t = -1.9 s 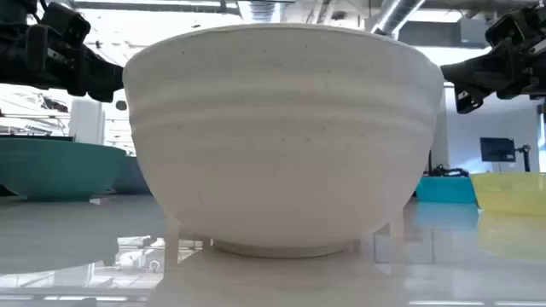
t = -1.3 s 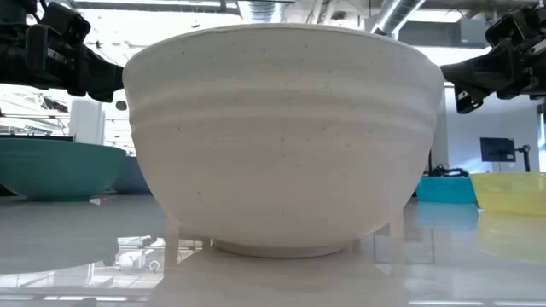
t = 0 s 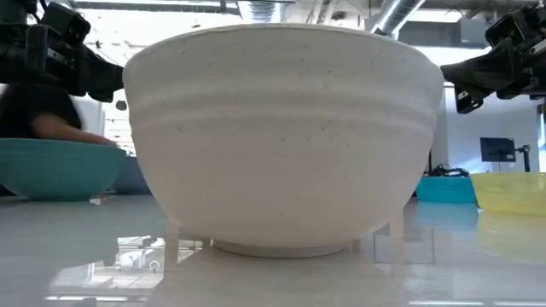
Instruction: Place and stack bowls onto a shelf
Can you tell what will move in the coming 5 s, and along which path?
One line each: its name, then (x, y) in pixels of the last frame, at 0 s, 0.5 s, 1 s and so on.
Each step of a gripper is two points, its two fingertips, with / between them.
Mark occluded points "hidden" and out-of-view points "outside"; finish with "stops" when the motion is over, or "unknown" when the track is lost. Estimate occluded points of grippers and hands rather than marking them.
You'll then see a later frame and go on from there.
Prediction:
turquoise bowl: (445, 189) (445, 189) (445, 189) (445, 189) (445, 189) (445, 189) (442, 189) (420, 139) hidden hidden hidden
robot's left gripper: (141, 78)/(141, 78) (141, 78)/(141, 78) (146, 76)/(146, 76) (155, 47)/(155, 47) (159, 65)/(166, 57) (153, 76)/(162, 68) (152, 77)/(161, 69) (152, 77)/(161, 69) (152, 76)/(161, 69) (152, 78)/(160, 70) (139, 91)/(148, 84)
robot's right gripper: (439, 84)/(437, 86) (439, 84)/(437, 86) (427, 57)/(427, 59) (426, 100)/(428, 101) (437, 151)/(453, 154) (464, 188)/(487, 187) (465, 203)/(470, 203) (441, 147)/(442, 147) (405, 112)/(406, 112) (358, 112)/(359, 112) (349, 121)/(355, 123)

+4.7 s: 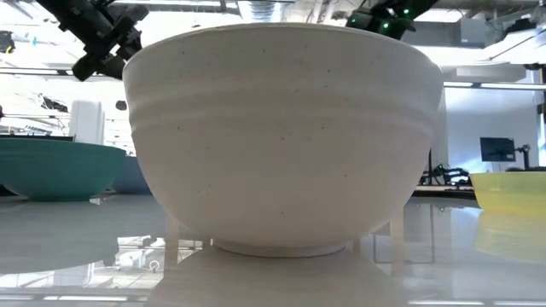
robot's left gripper: (146, 85)/(154, 78) (138, 91)/(147, 84) (139, 91)/(148, 84) (141, 90)/(150, 82) (142, 88)/(150, 79) (142, 87)/(150, 79) (148, 81)/(155, 75) (162, 66)/(170, 61) (183, 72)/(192, 69) (186, 76)/(196, 73) (188, 79)/(197, 75)
robot's right gripper: (352, 117)/(353, 118) (347, 118)/(357, 122) (349, 111)/(361, 115) (352, 119)/(353, 119) (355, 114)/(356, 114) (352, 111)/(361, 114) (390, 75)/(403, 79) (413, 113)/(427, 118) (443, 140)/(456, 145) (460, 166)/(475, 172) (454, 165)/(469, 172)

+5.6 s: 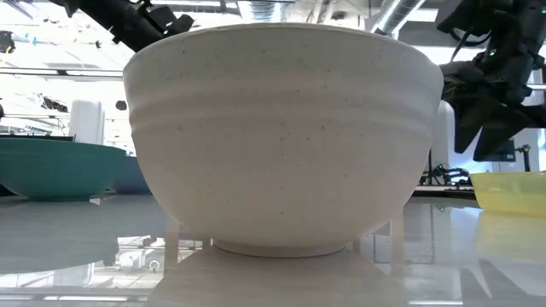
yellow bowl: (515, 194) (515, 194) (515, 194) (504, 192) hidden hidden hidden hidden hidden hidden hidden
robot's left gripper: (191, 80)/(199, 75) (185, 88)/(194, 82) (179, 94)/(188, 87) (179, 93)/(188, 86) (179, 93)/(188, 86) (178, 93)/(187, 86) (179, 93)/(188, 85) (178, 92)/(188, 85) (178, 93)/(188, 86) (198, 96)/(208, 87) (207, 95)/(217, 84)
robot's right gripper: (454, 163)/(474, 172) (481, 177)/(506, 181) (500, 192)/(523, 192) (524, 206)/(535, 203) (503, 157)/(504, 157) (381, 69)/(381, 70) (358, 90)/(359, 90) (355, 86)/(362, 90) (365, 64)/(376, 71) (452, 97)/(465, 108) outside

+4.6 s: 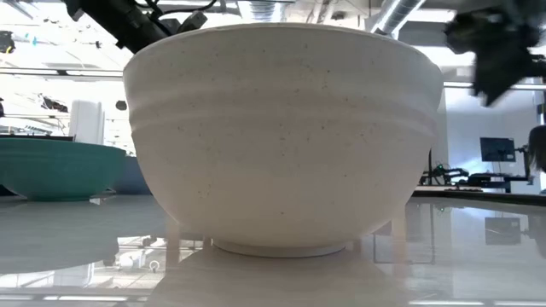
pink bowl: hidden hidden (541, 152) (443, 73) hidden hidden hidden hidden hidden hidden hidden
robot's left gripper: (203, 97)/(213, 87) (207, 95)/(217, 84) (207, 95)/(216, 85) (206, 97)/(215, 87) (202, 100)/(211, 91) (202, 100)/(211, 92) (202, 100)/(211, 92) (193, 81)/(202, 75) (159, 94)/(168, 87) (167, 76)/(175, 60) (143, 76)/(147, 60)
robot's right gripper: (480, 107)/(492, 118) outside outside (443, 100)/(443, 101) (351, 61)/(351, 62) (363, 89)/(365, 90) (365, 88)/(371, 91) (358, 89)/(367, 94) (365, 49)/(372, 58) (371, 63)/(378, 76) (333, 161)/(346, 168)

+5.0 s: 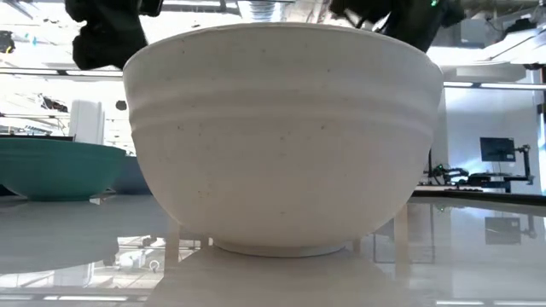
robot's left gripper: (143, 76)/(147, 60) (121, 77)/(119, 65) (127, 83)/(125, 72) (129, 88)/(129, 79) (130, 94)/(132, 85) (133, 97)/(138, 88) (136, 97)/(144, 91) (112, 119)/(125, 119) (102, 144)/(119, 147) (96, 170)/(111, 175) (106, 151)/(107, 151)
robot's right gripper: (333, 161)/(346, 168) (324, 205)/(335, 209) (327, 144)/(328, 144) (325, 66)/(326, 66) (353, 66)/(354, 67) (362, 79)/(368, 82) (354, 62)/(363, 69) (367, 44)/(375, 53) (380, 56)/(389, 63) (384, 60)/(393, 66) (386, 62)/(395, 68)

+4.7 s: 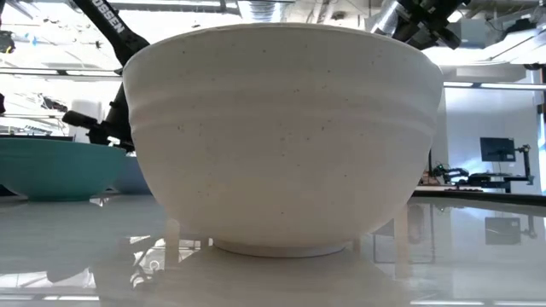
white speckled bowl: (283, 138) (283, 138) (283, 138) (283, 138) (283, 138) (283, 138) (283, 138) (283, 138) (283, 138) (290, 120) (291, 102)
robot's left gripper: (98, 171)/(104, 173) (120, 117)/(120, 117) (188, 65)/(188, 65) (213, 87)/(213, 87) (217, 90)/(224, 87) (167, 64)/(178, 62) (132, 98)/(143, 95) (114, 104)/(123, 99) (135, 68)/(133, 54) (150, 51)/(148, 35) (186, 48)/(187, 28)
robot's right gripper: (385, 61)/(394, 67) (385, 62)/(394, 68) (376, 52)/(385, 60) (376, 47)/(384, 57) (383, 49)/(392, 58) (385, 47)/(395, 56) (371, 39)/(380, 51) (375, 49)/(383, 63) (294, 110)/(314, 145) (317, 170)/(322, 176) (307, 106)/(308, 108)

